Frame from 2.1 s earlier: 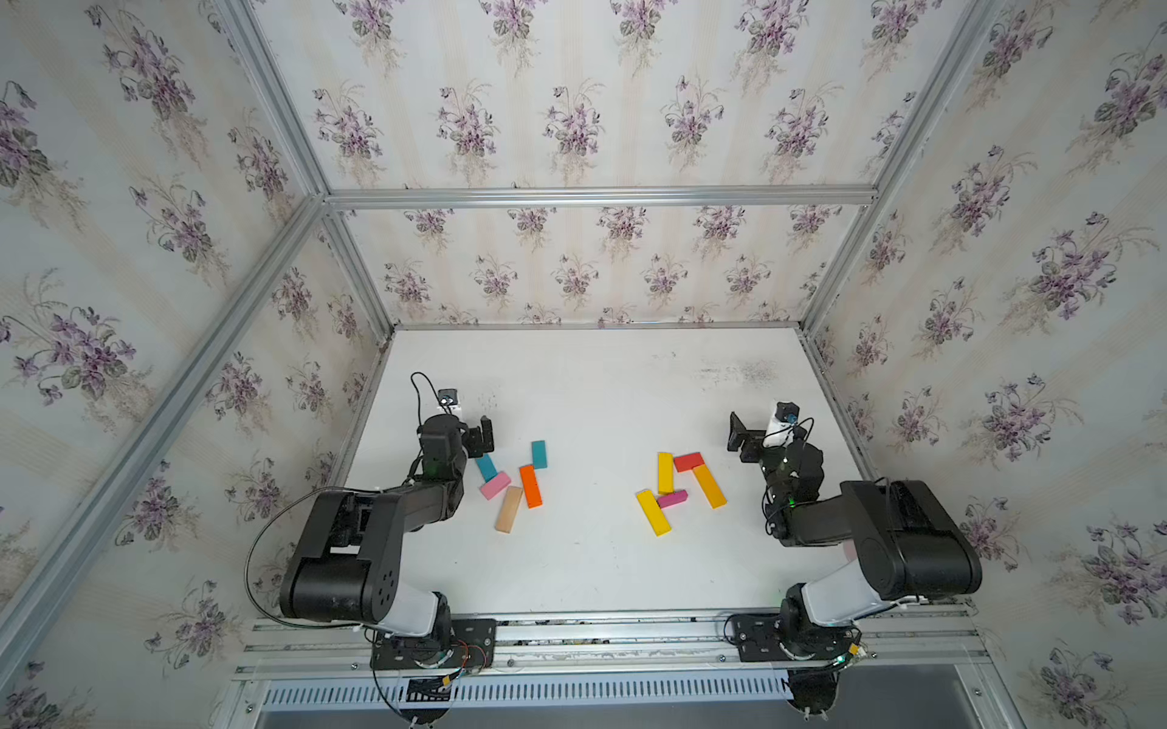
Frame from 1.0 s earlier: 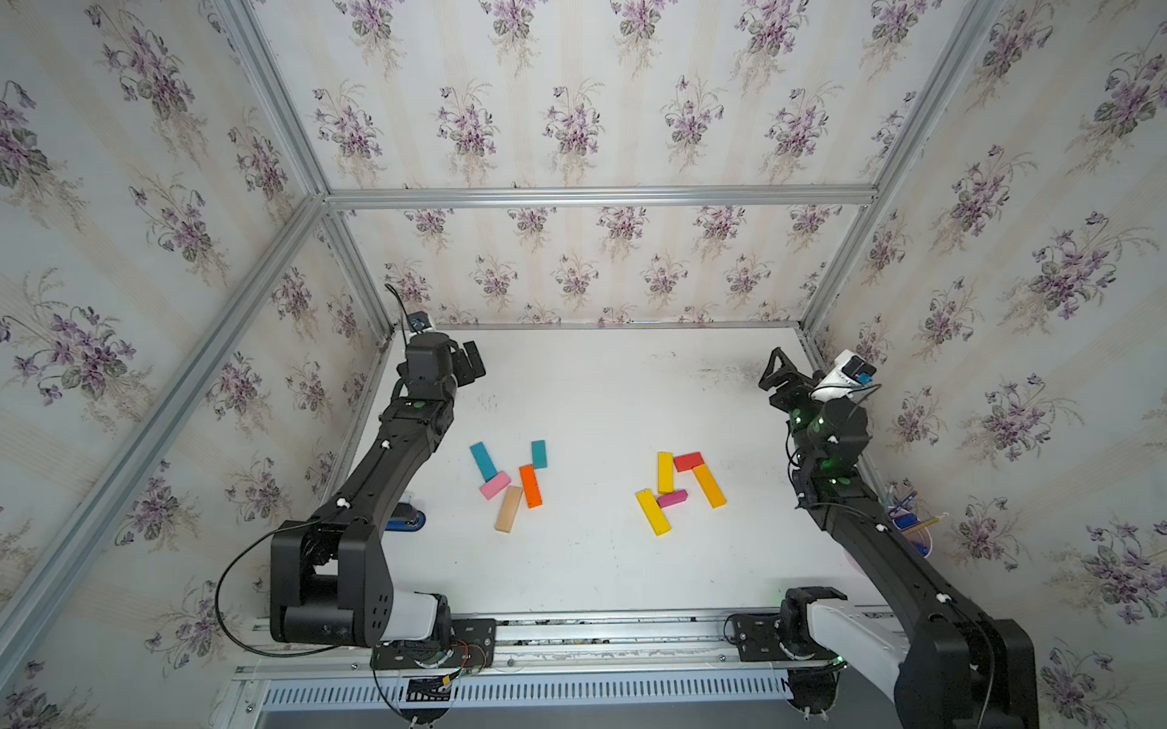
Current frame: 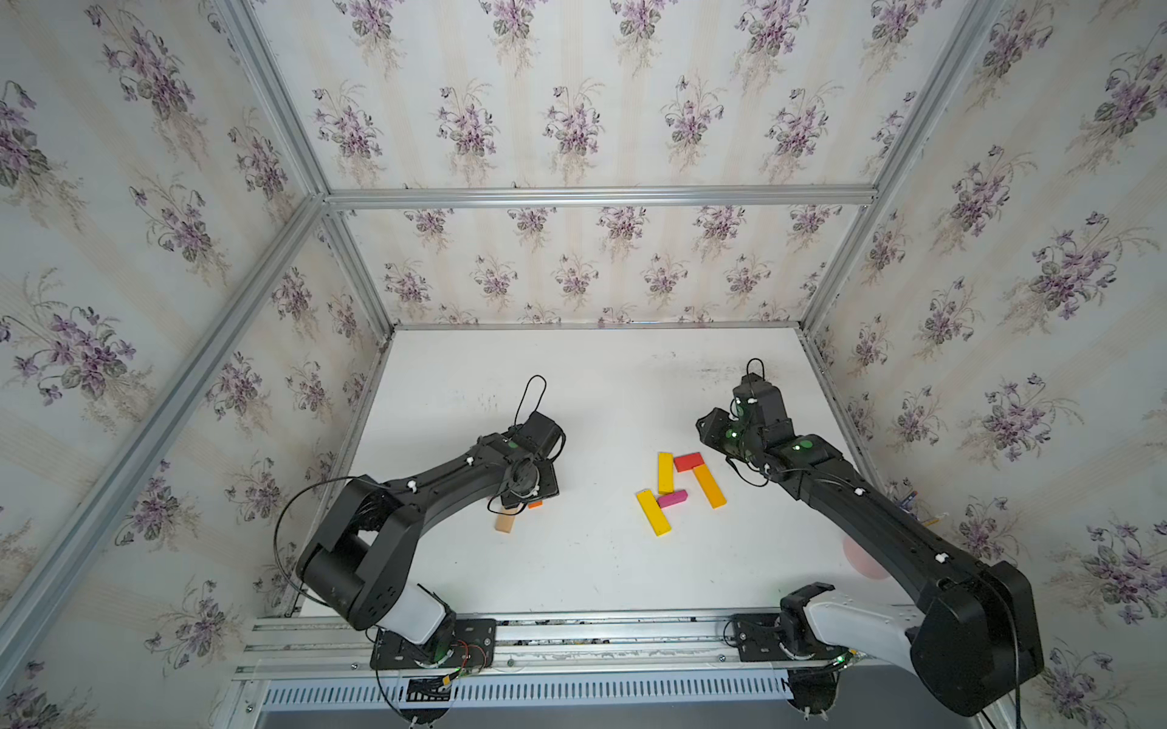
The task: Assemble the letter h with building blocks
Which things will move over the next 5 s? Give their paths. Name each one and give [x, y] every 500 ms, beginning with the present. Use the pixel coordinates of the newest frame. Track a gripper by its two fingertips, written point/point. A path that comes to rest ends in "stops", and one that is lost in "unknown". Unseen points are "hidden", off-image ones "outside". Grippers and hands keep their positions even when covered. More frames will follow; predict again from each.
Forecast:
orange block: [531, 485] [533, 485] [537, 476] [560, 440] stops
left gripper: [514, 501]/[554, 492] [515, 497]/[553, 487] [519, 487]/[553, 478] [545, 446]/[574, 441] [548, 447]/[577, 444] [543, 443]/[573, 440] [532, 445]/[562, 441] [518, 458]/[547, 452] [522, 461]/[551, 455] stops

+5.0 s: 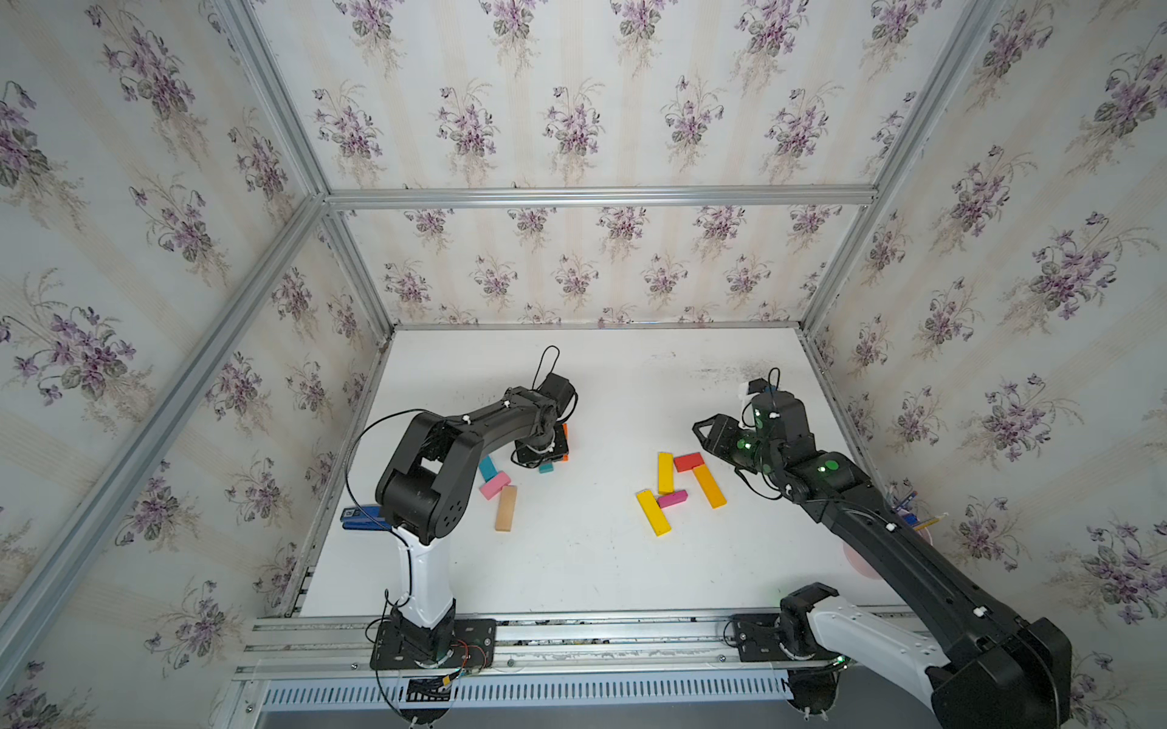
short teal block: [545, 459] [542, 470] [578, 487] [591, 494] stops
left gripper: [531, 461]/[560, 456] [527, 470]/[556, 467] [543, 479]/[572, 479] [505, 471]/[533, 463] [479, 478]/[503, 465] stops
right gripper: [693, 430]/[713, 416] [691, 426]/[711, 412] [666, 443]/[679, 425] [613, 466]/[612, 445] [556, 460]/[556, 437] [544, 461]/[546, 435] stops

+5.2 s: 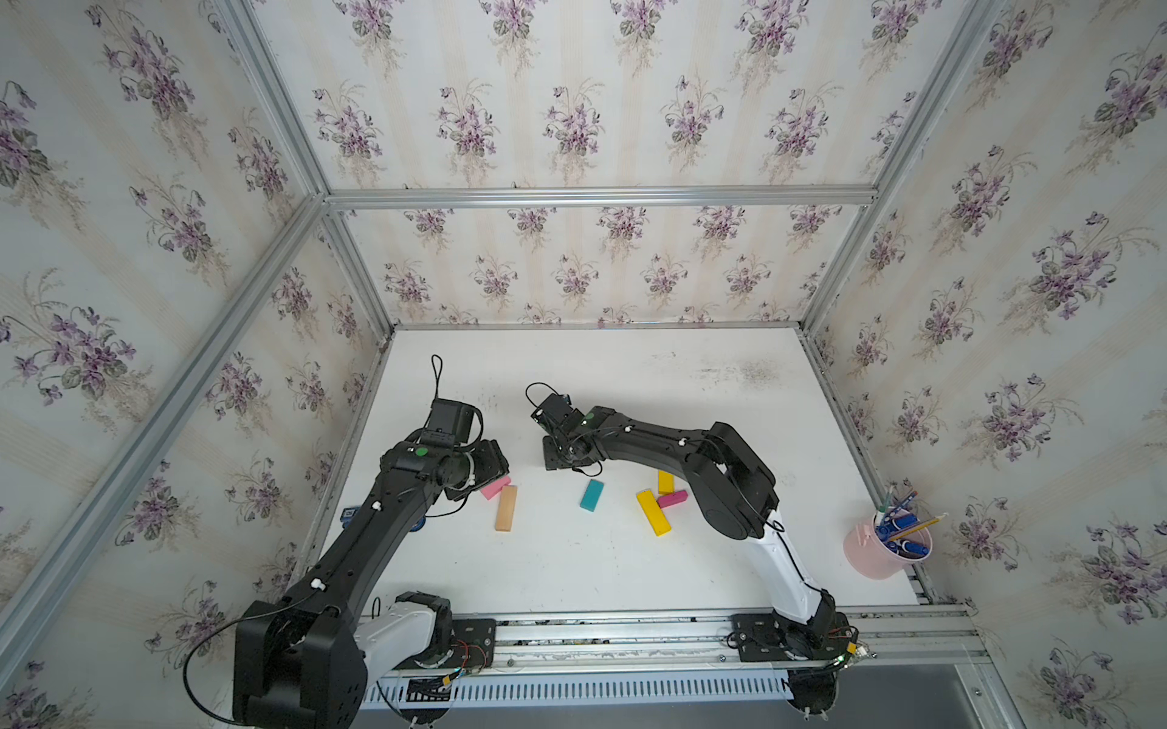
right gripper: [549, 467]/[549, 437] [573, 492]/[564, 464] [584, 515]/[571, 488] [583, 527]/[569, 500] [599, 535]/[585, 506] [595, 534]/[583, 505] [571, 532]/[562, 505] [566, 527]/[560, 499] [562, 525]/[558, 495] [563, 530]/[559, 501] [568, 533]/[564, 504]

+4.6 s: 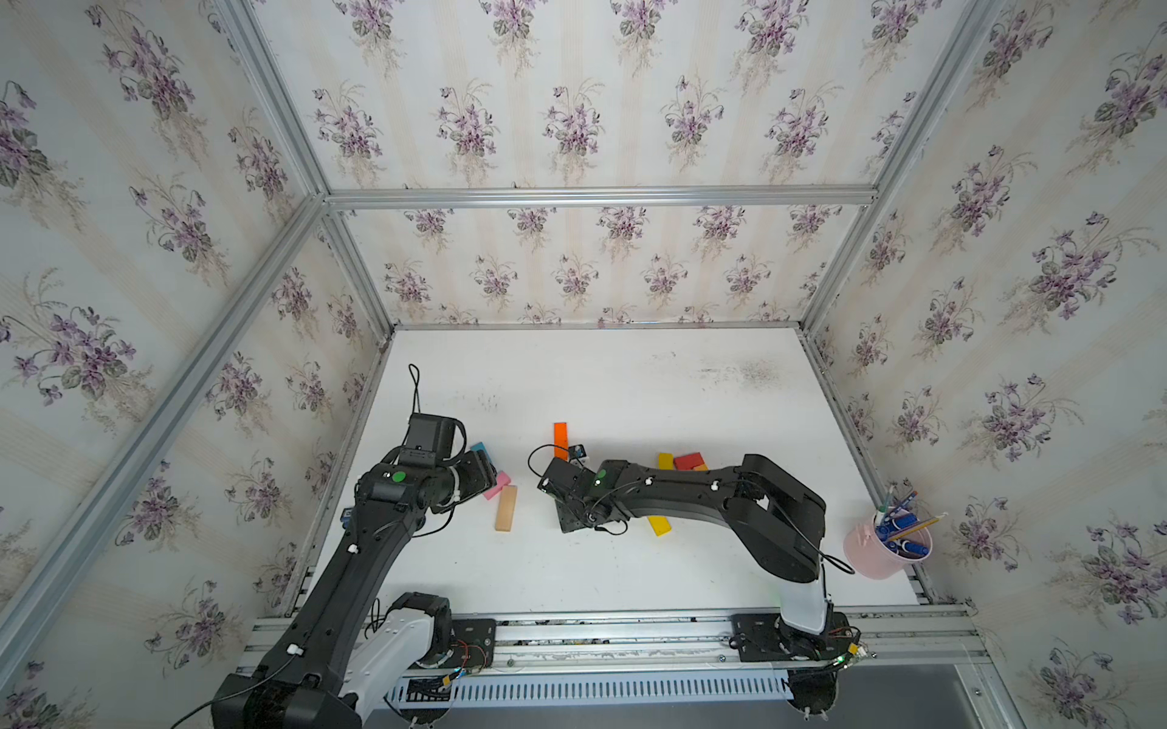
right gripper: [563, 530]/[560, 501] [569, 534]/[565, 505] [556, 494]/[554, 468] [551, 485]/[550, 461] [549, 479]/[549, 456] stops

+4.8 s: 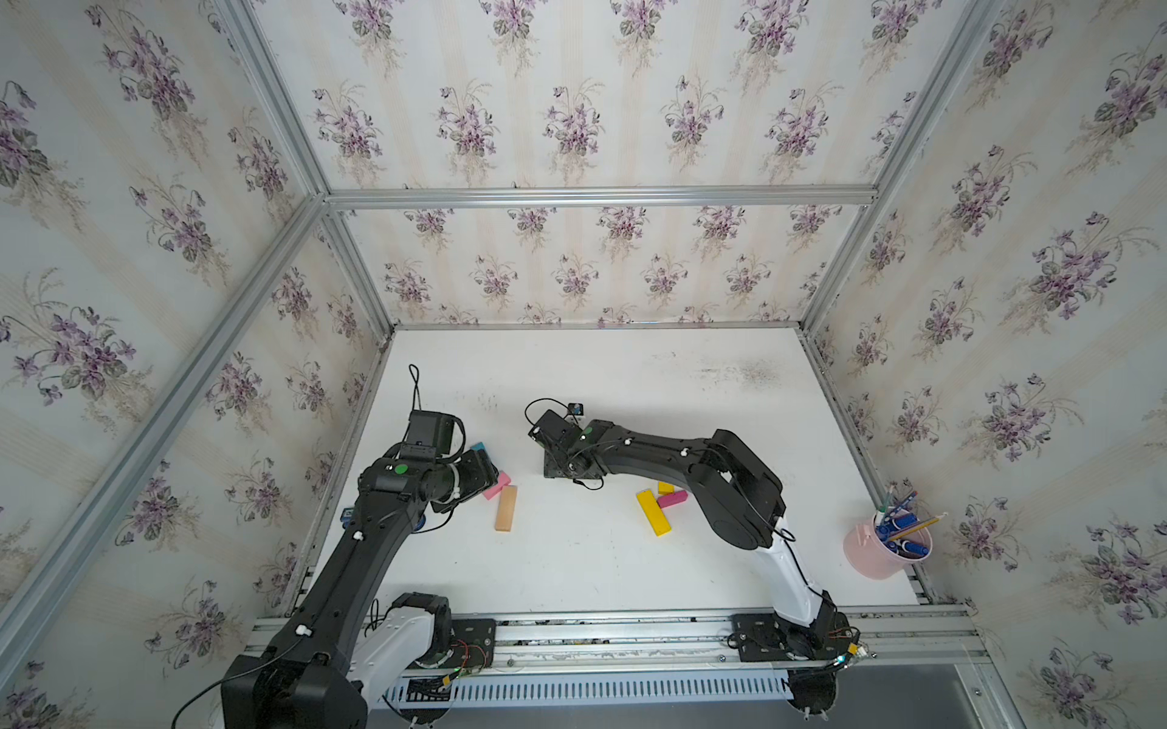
pink block: [494, 485] [494, 485] [494, 485] [494, 485] hidden [493, 487] [491, 490] [534, 478] [607, 454] [609, 465] [609, 465]
left gripper: [474, 492]/[500, 477] [469, 498]/[500, 480] [464, 503]/[501, 483] [462, 508]/[504, 483] [464, 511]/[512, 477] [467, 505]/[514, 474] [468, 503]/[512, 477] [512, 487]/[554, 470] [587, 457]/[627, 452] [587, 461]/[638, 456] [543, 461]/[588, 451]
right gripper: [547, 476]/[549, 450] [548, 474]/[548, 447] [548, 471]/[547, 445] [554, 476]/[551, 448] [566, 488]/[562, 459] [572, 493]/[569, 461] [582, 490]/[580, 457] [624, 480]/[625, 450] [680, 470]/[684, 443] [680, 474]/[684, 445] [648, 465]/[651, 438]

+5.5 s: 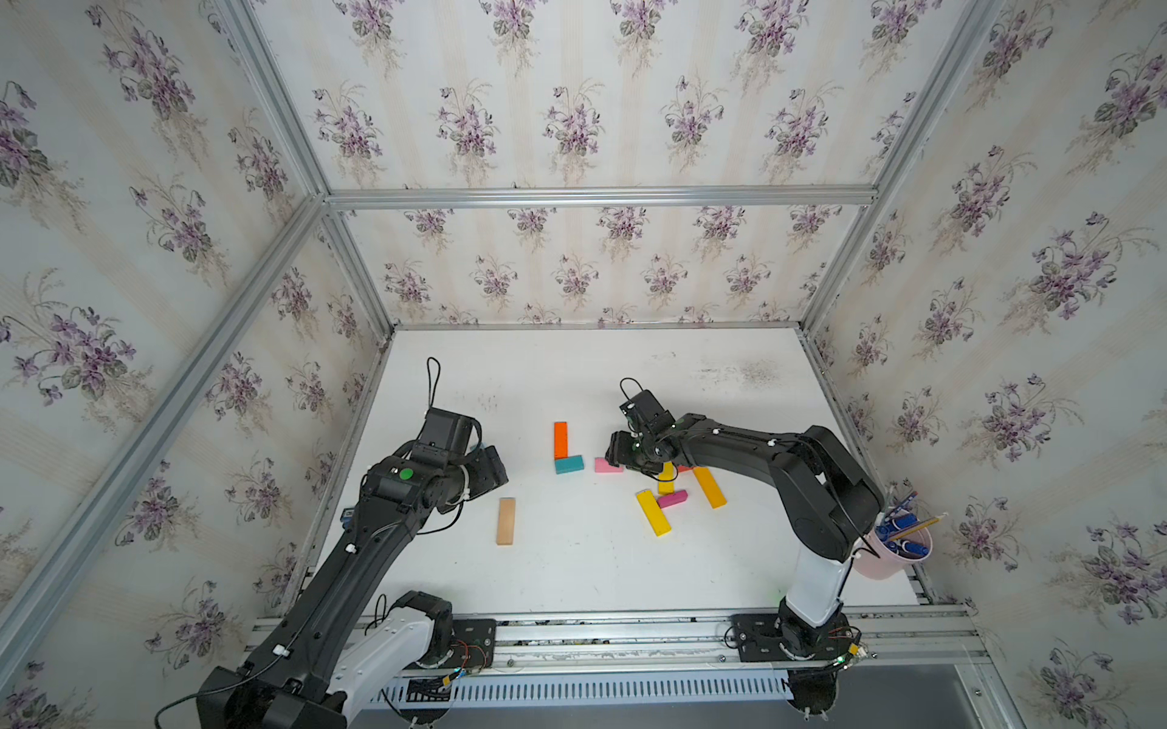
right gripper: [611, 465]/[615, 439] [606, 466]/[610, 440] [604, 467]/[608, 440] [576, 468]/[581, 443] [529, 468]/[537, 446] [517, 466]/[527, 445] [514, 464]/[524, 442] [542, 470]/[547, 447] [575, 477]/[574, 451] [582, 477]/[582, 449] [589, 476]/[590, 448]

